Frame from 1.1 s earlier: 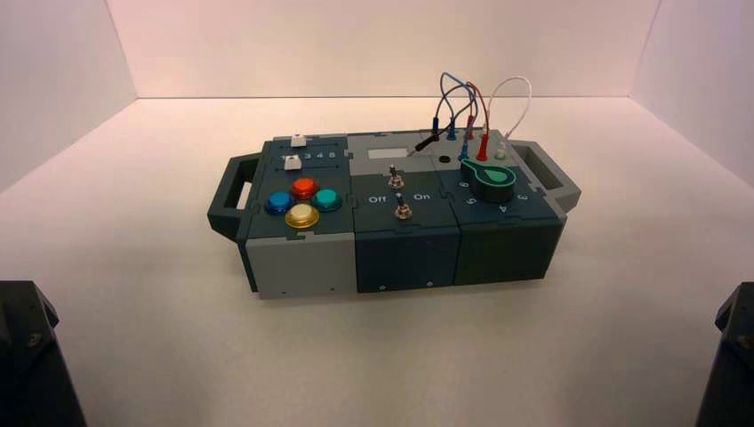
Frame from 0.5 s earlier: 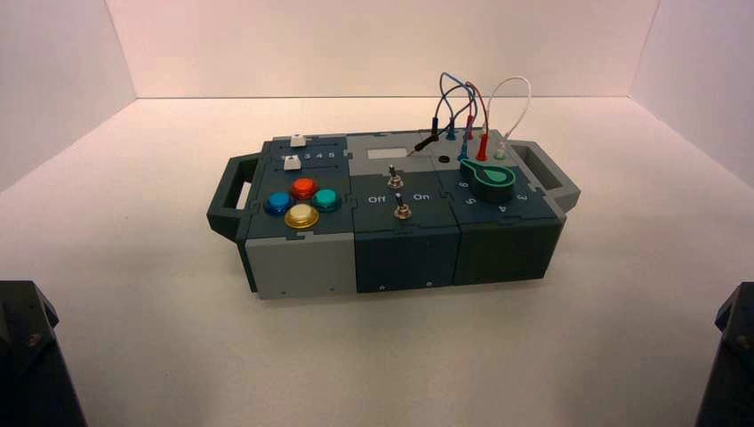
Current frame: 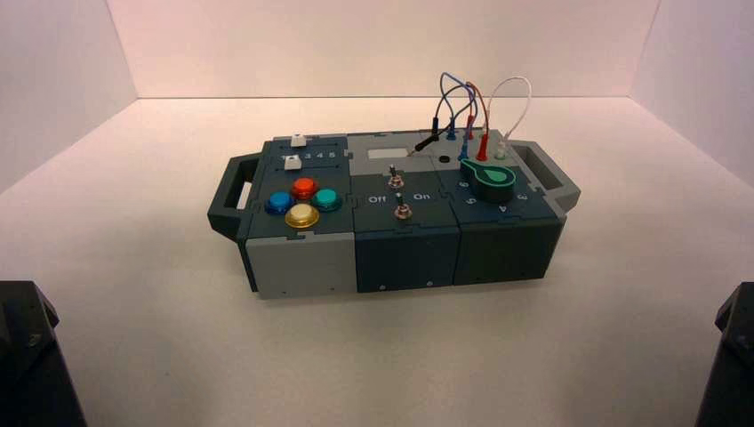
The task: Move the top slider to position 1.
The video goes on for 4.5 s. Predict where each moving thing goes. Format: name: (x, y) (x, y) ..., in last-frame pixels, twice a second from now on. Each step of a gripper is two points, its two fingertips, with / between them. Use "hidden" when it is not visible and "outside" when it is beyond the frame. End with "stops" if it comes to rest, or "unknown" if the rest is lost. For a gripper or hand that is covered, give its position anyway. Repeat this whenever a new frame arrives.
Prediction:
left gripper: outside (170, 38)/(175, 35) (192, 66)/(197, 62) (200, 74)/(206, 71) (204, 80)/(210, 78) stops
right gripper: outside outside (438, 39)/(444, 41) (384, 84)/(390, 86) (348, 119)/(353, 121) (323, 131)/(327, 133) (310, 139)/(315, 141) (301, 144)/(306, 146) (294, 147)/(299, 148) (291, 149)/(296, 150)

